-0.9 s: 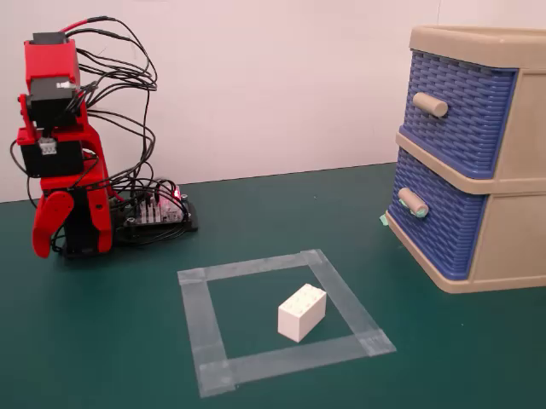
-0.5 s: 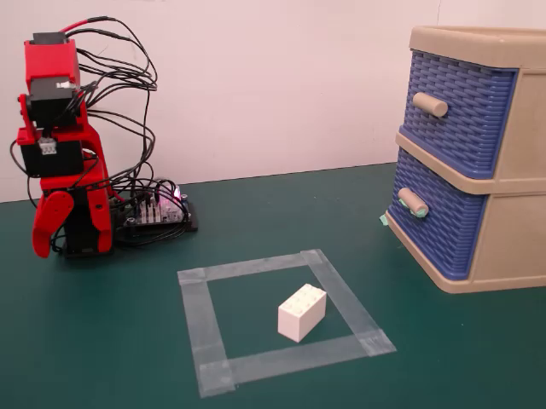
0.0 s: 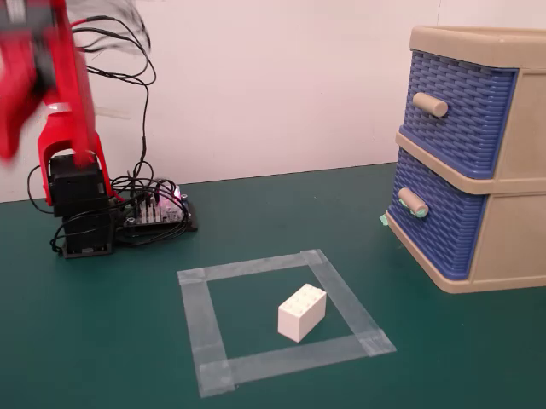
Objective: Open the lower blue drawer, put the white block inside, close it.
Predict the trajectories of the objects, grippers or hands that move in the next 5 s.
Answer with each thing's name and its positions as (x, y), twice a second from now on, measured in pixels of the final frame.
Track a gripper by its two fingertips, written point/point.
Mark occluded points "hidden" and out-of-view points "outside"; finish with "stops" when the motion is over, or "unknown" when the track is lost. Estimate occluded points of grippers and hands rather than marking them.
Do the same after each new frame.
white block: (302, 313) (302, 313) (302, 313) (302, 313) (302, 313) (302, 313) (302, 313) (302, 313) (297, 311) (285, 220) hidden
blue drawer with green-marked handle: (436, 213) (436, 213) (436, 213) (436, 213) (415, 213) (399, 212) stops
red robot gripper: (7, 158)/(84, 164) (235, 245)/(276, 210) (316, 237)/(344, 204) (398, 230)/(412, 198) (365, 223)/(378, 199) (317, 230)/(339, 217) (290, 258)/(330, 255) (264, 286)/(321, 294) (267, 312)/(309, 321) (259, 224)/(294, 221) (254, 159)/(291, 148)

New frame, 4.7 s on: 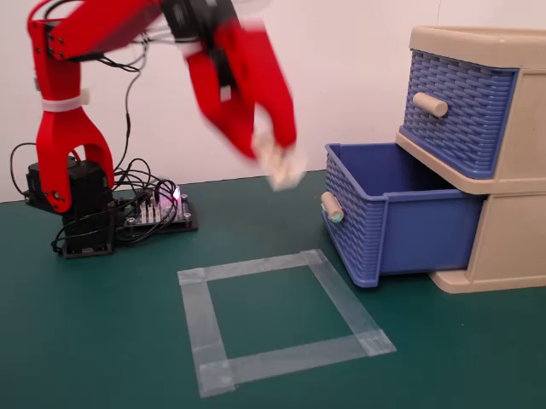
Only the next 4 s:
blue drawer with green-marked handle: (399, 212) (399, 212) (399, 212) (402, 212) (414, 213) (426, 213) (436, 213) stops
red robot gripper: (253, 158)/(288, 147) (255, 160)/(294, 148) (256, 161)/(300, 148) (242, 167)/(292, 155) (163, 193)/(222, 191) (84, 218)/(153, 226) (14, 252)/(80, 262) (17, 267)/(71, 263) (28, 260)/(89, 254)

